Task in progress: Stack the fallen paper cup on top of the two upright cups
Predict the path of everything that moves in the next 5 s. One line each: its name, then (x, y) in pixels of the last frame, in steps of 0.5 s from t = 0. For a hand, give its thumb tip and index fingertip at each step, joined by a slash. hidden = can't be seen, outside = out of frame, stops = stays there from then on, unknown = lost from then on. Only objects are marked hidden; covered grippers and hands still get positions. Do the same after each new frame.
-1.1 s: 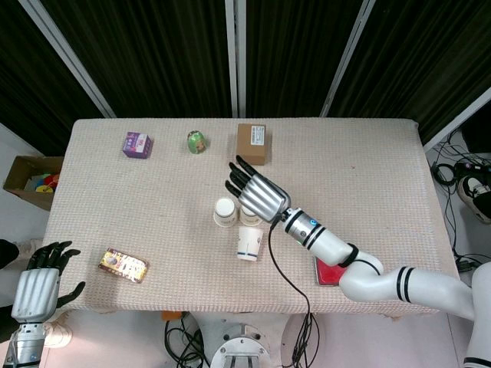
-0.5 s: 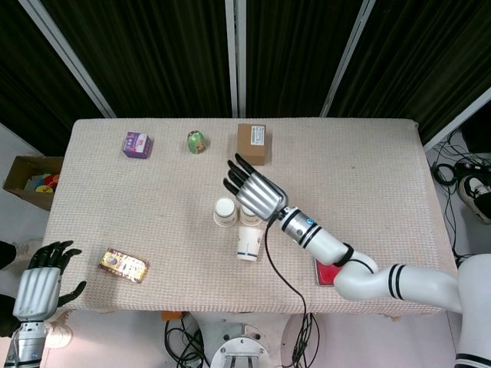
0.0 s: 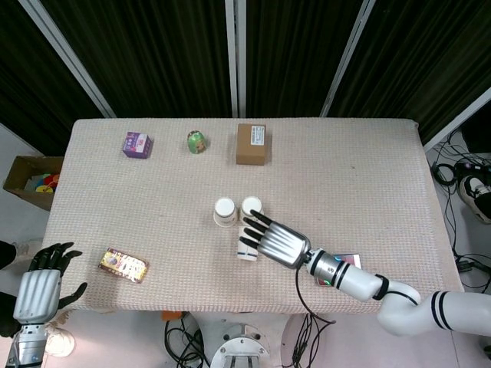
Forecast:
white paper cup: (249, 243) (249, 243) (249, 243) (241, 231) (234, 205) (235, 192) (235, 197) stops
left robot hand: (86, 284)/(82, 253) (82, 285)/(77, 255) (79, 286)/(73, 256) (79, 287)/(72, 257) (79, 288)/(73, 258) (79, 289)/(72, 259) (78, 290)/(72, 260) (77, 290)/(71, 261) (77, 289)/(71, 260) (72, 286)/(66, 255) (66, 281)/(59, 250)
right robot hand: (259, 250)/(239, 238) (250, 255)/(231, 254) (252, 252)/(232, 255) (241, 243)/(225, 232) (231, 217)/(225, 192) (232, 199)/(232, 174) (233, 202)/(233, 178) (234, 205)/(233, 181) (238, 206)/(237, 175) (287, 210)/(289, 168) (353, 215)/(357, 170)

